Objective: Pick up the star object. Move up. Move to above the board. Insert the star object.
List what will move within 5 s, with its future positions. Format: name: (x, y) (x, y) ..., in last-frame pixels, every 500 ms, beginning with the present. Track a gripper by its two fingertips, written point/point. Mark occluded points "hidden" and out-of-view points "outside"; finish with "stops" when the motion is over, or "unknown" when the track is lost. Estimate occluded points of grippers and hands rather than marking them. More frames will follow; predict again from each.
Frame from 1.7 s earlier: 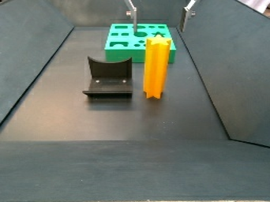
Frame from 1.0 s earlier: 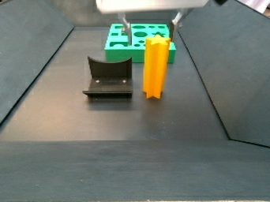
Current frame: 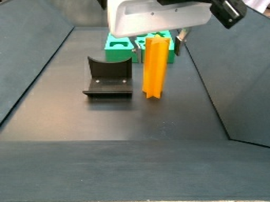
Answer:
orange star-shaped peg: (155, 67) (155, 67) (156, 67) (156, 66) (157, 65) (157, 56) (157, 42) (154, 23) (154, 7) (153, 1) hidden
gripper: (142, 61)/(174, 55) (142, 65)/(174, 57) (148, 63)/(167, 58) (151, 62)/(164, 57) (151, 60)/(164, 56) (152, 52)/(166, 48) (151, 34)/(167, 31) (149, 8)/(166, 5) outside outside outside

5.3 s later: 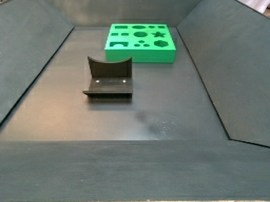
orange star-shaped peg: hidden hidden (149, 0) (151, 1) (153, 2) (154, 4) (155, 8) (158, 12) (160, 14) stops
gripper: outside outside outside outside outside outside outside (154, 2)/outside (157, 5)/(167, 3) stops

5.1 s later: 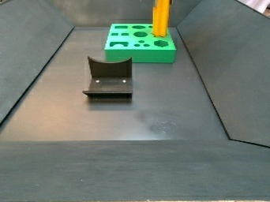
orange star-shaped peg: (161, 15) (161, 15) (160, 15) (160, 15) (159, 17) (158, 20) (158, 23) stops
gripper: (157, 6)/(167, 4) (157, 6)/(167, 4) (157, 6)/(167, 4) (157, 6)/(167, 4) (155, 10)/(165, 9) (154, 18)/(163, 16) (154, 20)/(163, 18) (153, 22)/(163, 20) stops

